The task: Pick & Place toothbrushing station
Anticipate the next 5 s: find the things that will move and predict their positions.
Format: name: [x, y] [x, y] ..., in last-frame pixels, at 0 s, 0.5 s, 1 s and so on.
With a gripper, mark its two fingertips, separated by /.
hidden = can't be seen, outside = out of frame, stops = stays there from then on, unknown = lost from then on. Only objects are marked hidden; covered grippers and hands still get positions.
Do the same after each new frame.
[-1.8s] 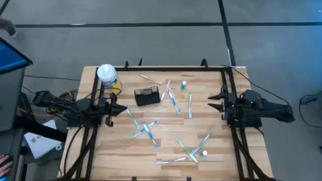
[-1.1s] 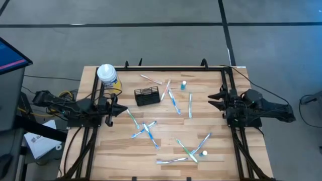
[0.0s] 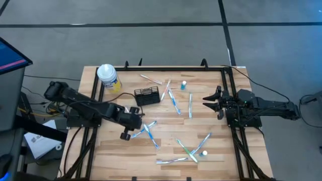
green and white toothbrush: [133, 119] [133, 119] [133, 119] [133, 119] [133, 119] [134, 119] [135, 119] [138, 119] [140, 115] [139, 107] [138, 100]
robot's left gripper: [138, 127]/[138, 127] [138, 126]/[138, 126] [136, 121]/[135, 122] [137, 118]/[135, 122] [135, 119]/[133, 123] [136, 121]/[134, 124] [137, 122]/[136, 124] [138, 123]/[138, 123] [142, 115]/[142, 115] [143, 103]/[143, 103] [139, 91]/[139, 91]

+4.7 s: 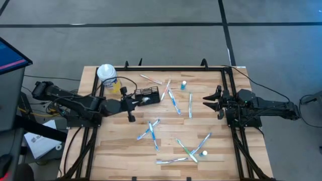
green and white toothbrush: [138, 103] [137, 97] [136, 92] [136, 90] [135, 90] [136, 91] [137, 91] stops
robot's left gripper: [143, 99]/[143, 99] [137, 88]/[137, 88] [136, 83]/[136, 83] [139, 85]/[139, 85] [135, 85]/[135, 85] [136, 86]/[136, 86] [137, 88]/[137, 88] [137, 88]/[137, 88] [136, 87]/[138, 89] [136, 86]/[139, 89] [135, 84]/[137, 87]

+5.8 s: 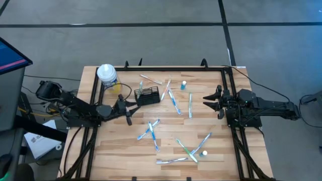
robot's left gripper: [139, 103]/[141, 107] [145, 118]/[145, 122] [152, 127]/[151, 131] [163, 138]/[161, 142] [161, 143]/[158, 147] [156, 142]/[154, 145] [157, 140]/[155, 143] [157, 141]/[154, 144] [157, 142]/[155, 145] [156, 143]/[156, 143] [159, 144]/[159, 144]

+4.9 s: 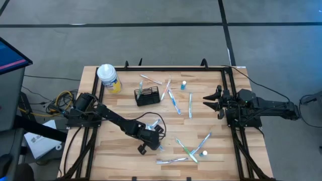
blue and white toothbrush: [155, 137] [155, 133] [149, 125] [142, 115] [138, 106] [136, 98] [137, 92] [138, 90] [139, 89] [138, 89] [136, 90]
robot's left gripper: [158, 144]/[158, 144] [161, 139]/[161, 139] [155, 125]/[155, 125] [149, 111]/[149, 111] [142, 102]/[142, 102] [139, 92]/[139, 92] [138, 86]/[138, 86] [139, 84]/[139, 84] [141, 83]/[141, 83] [140, 83]/[140, 83] [135, 85]/[135, 85]

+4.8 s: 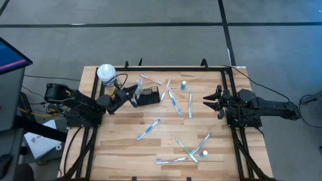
robot's left gripper: [138, 85]/[138, 85] [135, 85]/[135, 85] [134, 87]/[134, 87] [135, 89]/[135, 89] [136, 89]/[136, 89] [136, 88]/[136, 88] [134, 87]/[136, 88] [133, 87]/[136, 89] [132, 85]/[135, 87] [130, 86]/[132, 89] [139, 98]/[140, 101]
robot's right gripper: [203, 103]/[203, 98] [203, 103]/[203, 98] [203, 103]/[203, 98] [203, 103]/[203, 98] [203, 103]/[203, 98] [203, 103]/[203, 98] [203, 103]/[203, 98] [203, 103]/[203, 98] [203, 103]/[203, 98] [202, 102]/[202, 98] [196, 96]/[197, 92]

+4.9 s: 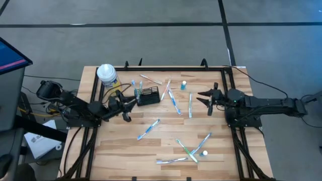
robot's left gripper: [137, 97]/[138, 99] [143, 102]/[144, 105] [143, 102]/[144, 105] [144, 102]/[145, 105] [144, 103]/[145, 106] [144, 106]/[145, 109] stops
robot's right gripper: [196, 97]/[197, 93] [194, 91]/[195, 87] [189, 87]/[190, 84] [185, 85]/[187, 81] [186, 85]/[187, 81] [189, 85]/[191, 80] [185, 86]/[188, 80] [185, 87]/[188, 81] [183, 91]/[185, 84] [182, 90]/[184, 84] [181, 89]/[182, 86]

